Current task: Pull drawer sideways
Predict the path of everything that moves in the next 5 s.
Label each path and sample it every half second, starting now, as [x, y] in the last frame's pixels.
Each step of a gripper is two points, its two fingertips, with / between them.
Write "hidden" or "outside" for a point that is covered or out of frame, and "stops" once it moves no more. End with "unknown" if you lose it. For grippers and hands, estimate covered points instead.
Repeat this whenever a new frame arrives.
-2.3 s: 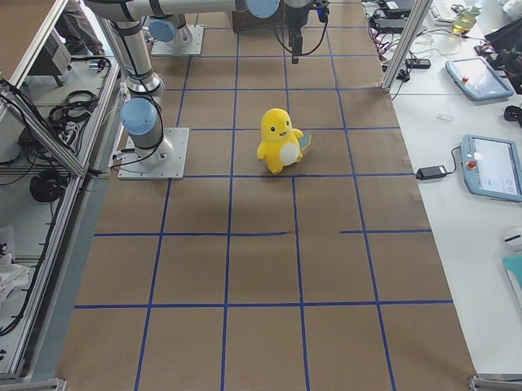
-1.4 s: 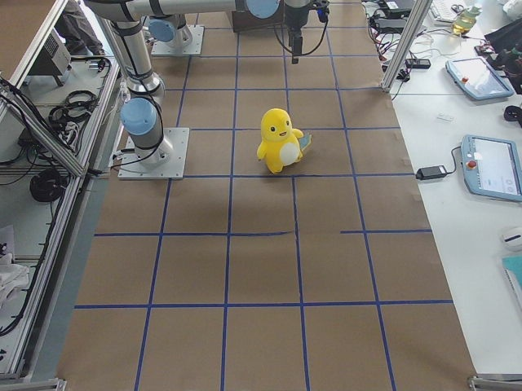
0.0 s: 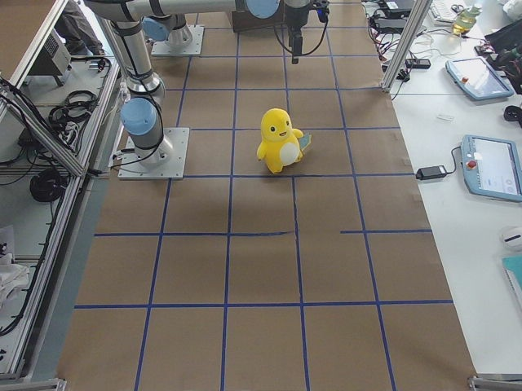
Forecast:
robot's left gripper: outside/[293, 5] outside/[292, 13] outside/[289, 15] outside/[284, 8] outside/[279, 8] outside/[274, 9] outside/[268, 9] outside/[267, 6] stops

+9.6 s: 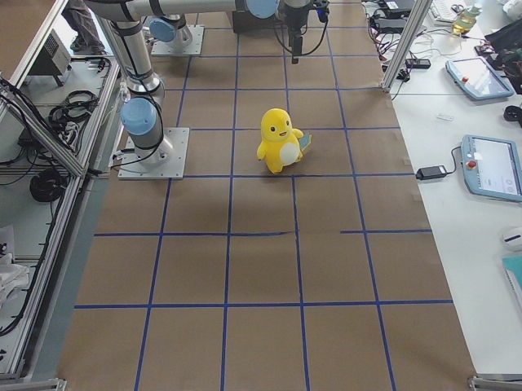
robot's left gripper: outside/[268, 3] [269, 1]/[269, 5] [270, 3]/[270, 6] [271, 6]/[271, 9] [271, 7]/[272, 11] [272, 8]/[272, 12] [273, 2]/[274, 18] outside/[277, 19] outside/[280, 13] outside/[281, 4] outside

